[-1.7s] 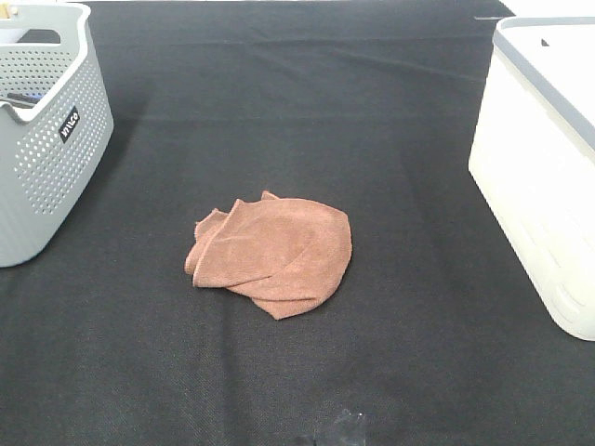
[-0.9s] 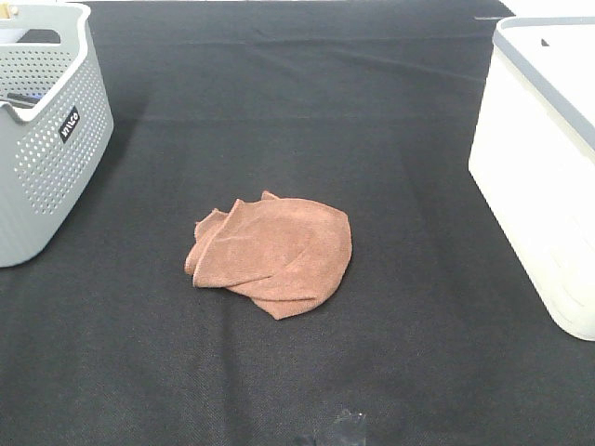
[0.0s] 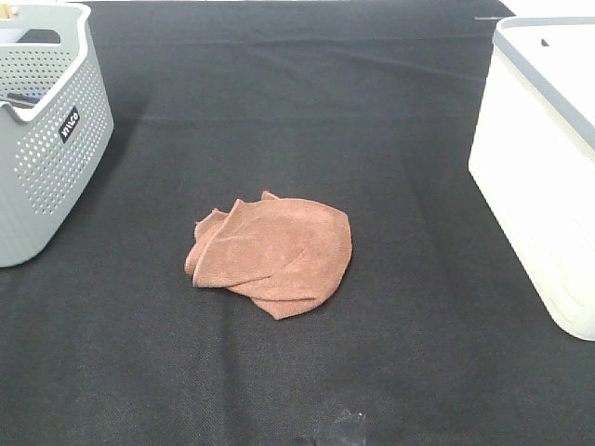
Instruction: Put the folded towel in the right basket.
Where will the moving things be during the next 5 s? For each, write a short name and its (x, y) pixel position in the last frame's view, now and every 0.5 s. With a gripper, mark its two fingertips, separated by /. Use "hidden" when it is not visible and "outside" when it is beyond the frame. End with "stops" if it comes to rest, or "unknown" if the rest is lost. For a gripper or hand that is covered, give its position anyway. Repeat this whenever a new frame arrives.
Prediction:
folded orange-brown towel: (272, 253) (272, 253) (272, 253) (272, 253) (272, 253) (272, 253) (272, 253) (272, 253) (265, 254) (252, 256) (238, 258)
black robot gripper: outside outside outside outside outside outside outside (311, 206)/(374, 241) (294, 213)/(354, 246) (261, 226)/(318, 257) (228, 239)/(281, 268)

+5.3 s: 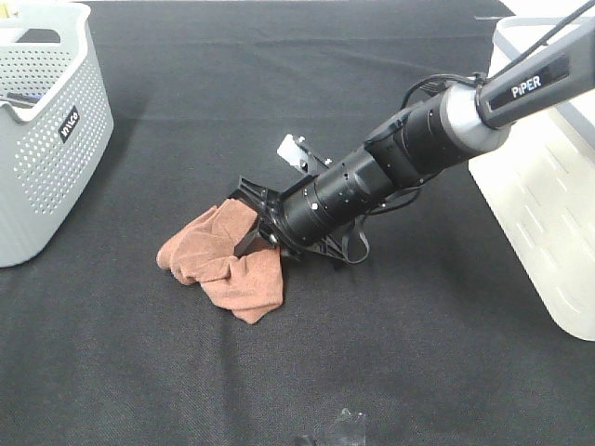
folded orange-brown towel: (228, 259) (218, 167) (371, 26) (587, 34) (592, 79) hidden hidden hidden hidden hidden hidden
black robot gripper: (236, 254)/(245, 258) (213, 165)/(221, 170) outside outside outside outside outside outside outside outside outside

